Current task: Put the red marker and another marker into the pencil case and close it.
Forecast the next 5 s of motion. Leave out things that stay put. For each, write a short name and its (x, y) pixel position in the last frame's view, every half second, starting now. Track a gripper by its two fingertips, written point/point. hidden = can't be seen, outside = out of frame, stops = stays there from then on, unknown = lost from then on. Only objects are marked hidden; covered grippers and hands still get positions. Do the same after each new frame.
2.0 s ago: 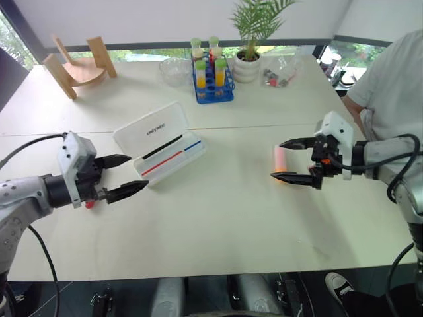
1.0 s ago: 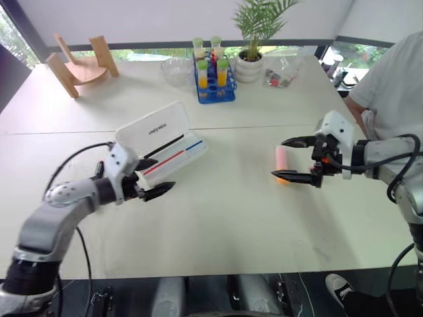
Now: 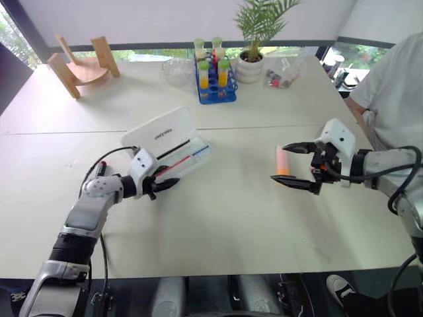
white pencil case: (167, 148) (200, 167) (202, 174) stops
black marker with red cap: (95, 185) (95, 185) (95, 185) (95, 185) (95, 185) (95, 185) (104, 186) (97, 190) (144, 185) (188, 178) (205, 184)
left gripper: (169, 166)/(180, 179) (193, 186)/(198, 203) (193, 193)/(196, 211) (181, 183)/(186, 210) (91, 147)/(119, 160) (78, 173)/(100, 168) (100, 178)/(114, 173) (94, 182)/(108, 179) (156, 175)/(161, 182) (198, 174)/(200, 182) (217, 170)/(215, 191)
right gripper: (282, 148)/(270, 176) (282, 148)/(270, 176) (282, 146)/(270, 175) (282, 145)/(270, 174) (280, 146)/(269, 174) (283, 141)/(273, 170) (288, 141)/(276, 170) (286, 149)/(281, 182) (285, 146)/(283, 180) (288, 151)/(285, 188) (291, 155)/(284, 189)

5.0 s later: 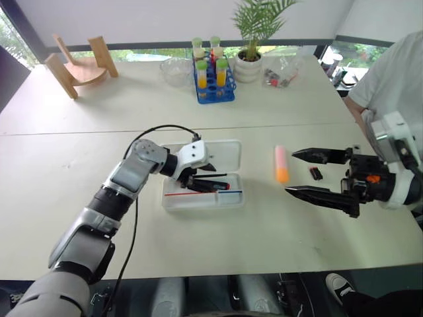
pink and orange highlighter: (281, 164) (281, 164) (281, 164) (278, 164) (271, 165) (245, 178) (203, 192) (185, 197) (185, 199) stops
left gripper: (217, 170)/(215, 191) (192, 135)/(198, 168) (140, 156)/(148, 192) (138, 154)/(146, 191) (139, 153)/(146, 190) (138, 151)/(144, 188) (143, 156)/(146, 195) (144, 155)/(148, 195) (147, 155)/(152, 194) (155, 158)/(161, 197) (159, 153)/(164, 192)
right gripper: (291, 155)/(284, 189) (286, 150)/(269, 175) (275, 157)/(255, 168) (280, 158)/(261, 164) (274, 161)/(263, 166) (244, 171)/(241, 185) (200, 183)/(201, 198) (183, 189)/(183, 205) (211, 171)/(206, 188) (286, 122)/(266, 145) (312, 161)/(292, 171)

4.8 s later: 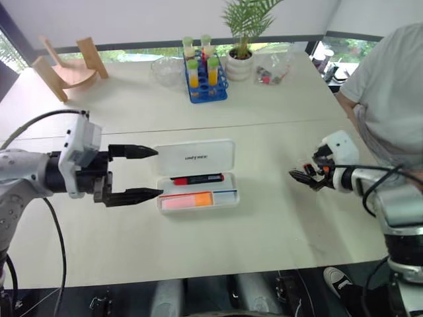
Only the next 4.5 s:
white pencil case: (196, 176) (196, 176) (196, 176) (196, 176) (196, 176) (196, 176) (196, 176) (196, 176) (201, 189) (200, 190)
small black and red eraser: (310, 170) (311, 170) (275, 182) (239, 193) (227, 199) (225, 201) (225, 201) (225, 201) (225, 201) hidden
left gripper: (159, 153)/(164, 192) (161, 153)/(165, 192) (160, 154)/(165, 193) (159, 156)/(164, 193) (158, 156)/(163, 194) (139, 128)/(151, 157) (145, 120)/(151, 130) (180, 139)/(180, 141) (180, 176)/(180, 178) (182, 174)/(182, 176)
right gripper: (312, 158)/(289, 172) (311, 165)/(296, 170) (272, 177)/(264, 184) (233, 189)/(231, 198) (221, 185)/(224, 208) (233, 150)/(232, 183) (249, 132)/(241, 164) (270, 139)/(258, 168) (278, 141)/(264, 170) (280, 144)/(266, 172)

